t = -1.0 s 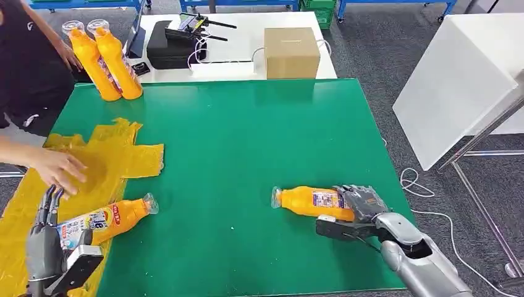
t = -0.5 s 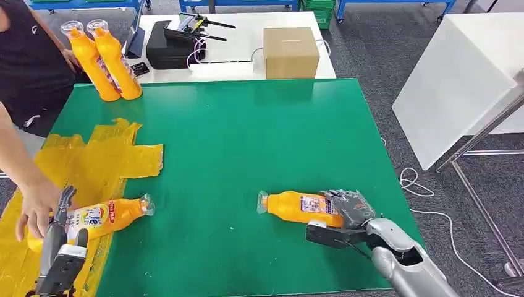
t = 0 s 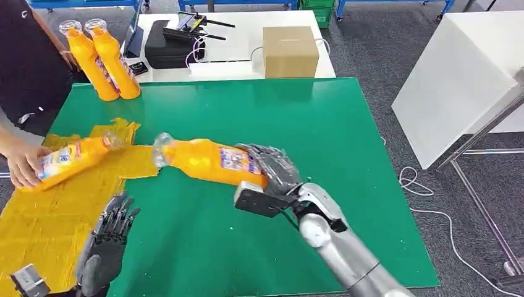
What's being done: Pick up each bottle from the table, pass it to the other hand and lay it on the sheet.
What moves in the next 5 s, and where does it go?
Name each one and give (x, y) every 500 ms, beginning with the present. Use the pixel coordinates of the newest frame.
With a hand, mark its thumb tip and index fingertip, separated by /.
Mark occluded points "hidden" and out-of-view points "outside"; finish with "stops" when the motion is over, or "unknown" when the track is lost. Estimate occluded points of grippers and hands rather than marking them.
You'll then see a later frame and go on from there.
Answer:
orange juice bottle: (66, 162) (59, 114) (56, 75) (63, 71) stops
orange juice bottle: (218, 163) (167, 158) (121, 165) (98, 217) (92, 237) (88, 249) (88, 251) (80, 242) (68, 231) (68, 227) (76, 229)
left robot hand: (95, 258)/(138, 210) (128, 247)/(147, 195) (154, 238)/(153, 184) (149, 239)/(151, 185) (139, 254)/(145, 198) (132, 262)/(132, 204) (128, 265)/(113, 218) (117, 252)/(96, 214) (105, 234)/(81, 205) (88, 242)/(69, 206) (91, 244)/(82, 212)
right robot hand: (245, 185)/(235, 147) (200, 182)/(192, 145) (161, 189)/(152, 151) (142, 235)/(129, 190) (142, 251)/(129, 207) (142, 261)/(127, 218) (141, 264)/(126, 219) (149, 264)/(137, 213) (160, 264)/(151, 206) (170, 262)/(160, 202) (174, 255)/(164, 197)
human hand on the left: (52, 151)/(43, 177) (65, 113)/(58, 138) (71, 81)/(67, 102) (47, 70)/(52, 77) outside outside outside outside outside outside outside

